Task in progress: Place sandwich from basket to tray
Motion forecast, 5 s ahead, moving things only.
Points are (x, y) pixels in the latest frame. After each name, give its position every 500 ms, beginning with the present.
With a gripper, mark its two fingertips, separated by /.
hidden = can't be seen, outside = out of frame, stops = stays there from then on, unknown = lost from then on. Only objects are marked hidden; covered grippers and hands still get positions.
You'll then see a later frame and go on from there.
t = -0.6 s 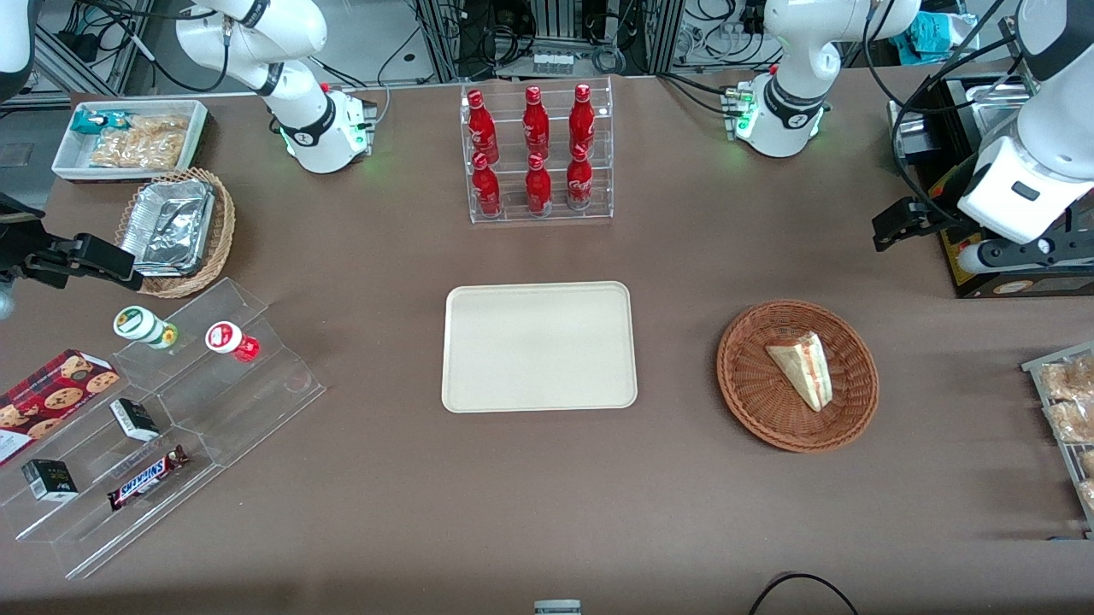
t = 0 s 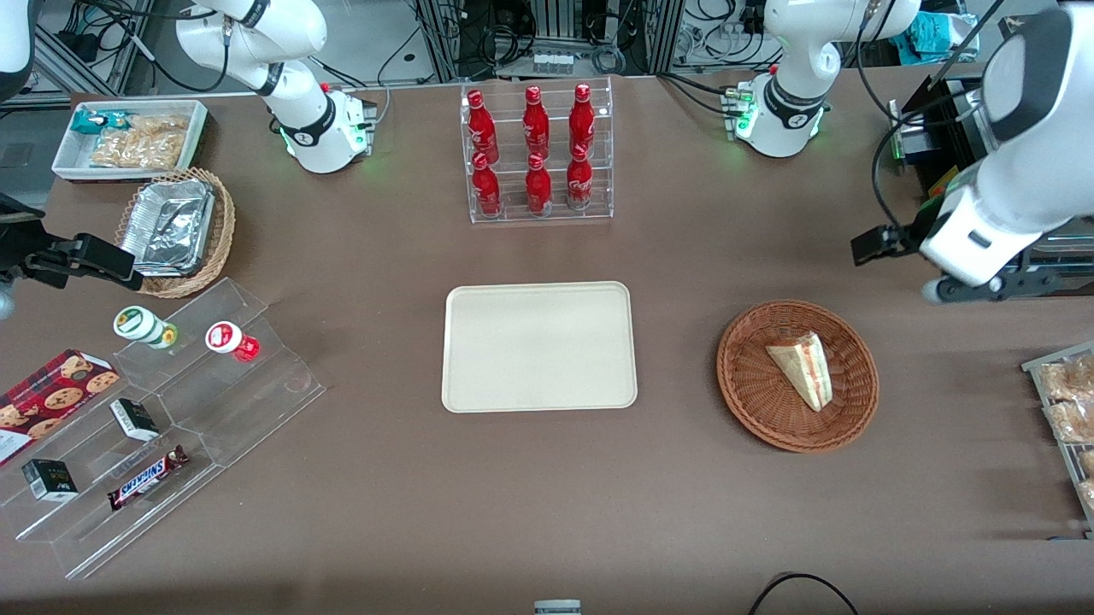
wrapped triangular sandwich: (802, 367) (802, 367) (802, 367) (801, 368) (800, 368) (798, 369) (694, 371) (605, 366) (557, 354) (540, 343) (538, 338)
right gripper: (928, 285)/(959, 285) (887, 315)/(917, 319) (845, 344)/(876, 353) (818, 359)/(848, 368) (802, 363)/(831, 369) (786, 367)/(814, 371) (681, 377)/(709, 378) (592, 377)/(620, 377) (543, 364)/(570, 364) (526, 356)/(555, 356) (523, 348)/(557, 348)

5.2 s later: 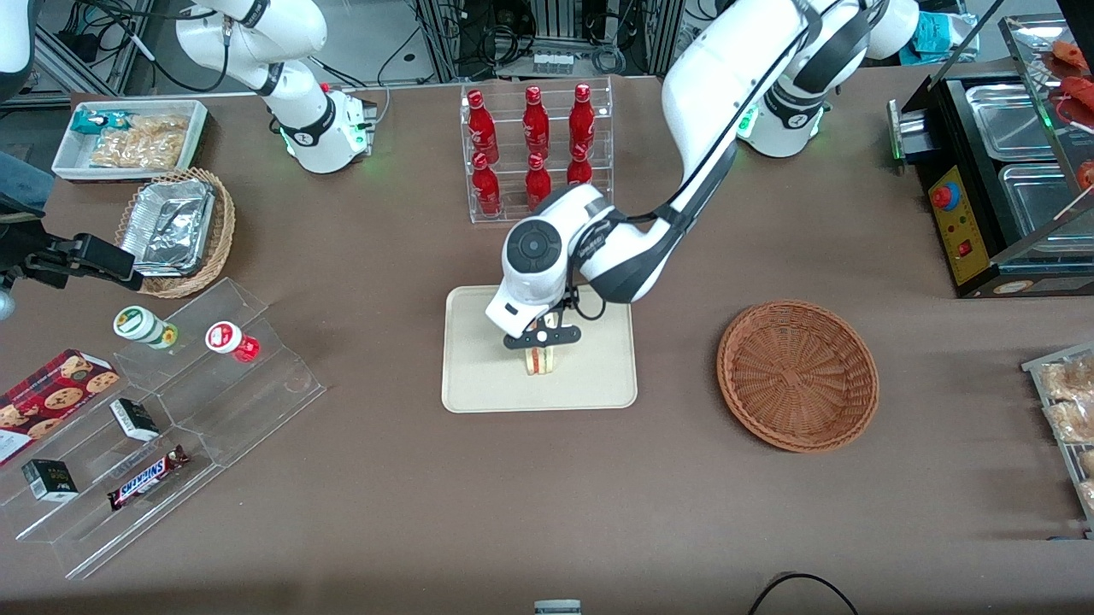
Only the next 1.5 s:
right gripper: (521, 343)/(559, 343) (618, 337)/(655, 337) (715, 330)/(750, 330) (798, 325)/(832, 325)

